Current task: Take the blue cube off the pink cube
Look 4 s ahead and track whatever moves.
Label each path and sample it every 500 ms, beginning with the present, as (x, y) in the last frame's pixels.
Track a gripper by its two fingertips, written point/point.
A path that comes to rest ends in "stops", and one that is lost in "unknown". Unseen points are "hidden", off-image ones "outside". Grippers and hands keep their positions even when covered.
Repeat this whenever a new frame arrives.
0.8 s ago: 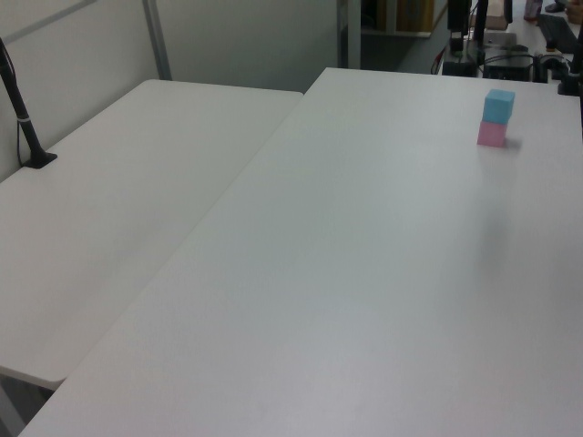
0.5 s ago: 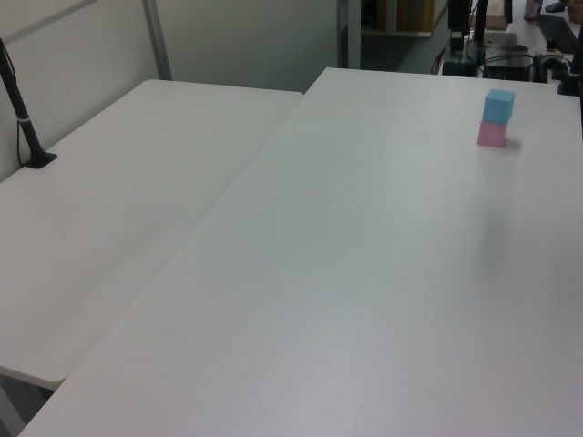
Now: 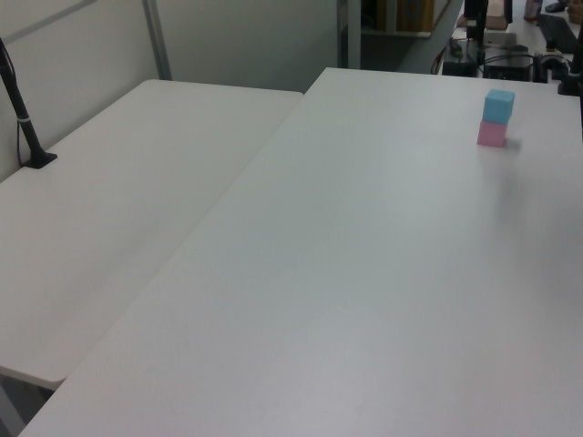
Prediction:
blue cube: (498, 106) (498, 106) (498, 106) (497, 106) (453, 106) (393, 151) (368, 194) (363, 199) (363, 198)
gripper: (480, 24)/(472, 37) (492, 58)/(480, 76) (504, 82)/(494, 101) (498, 101)/(493, 115) (460, 92)/(456, 105) (389, 146)/(383, 159) (366, 191)/(361, 206) (364, 179)/(356, 201) (398, 122)/(385, 143)

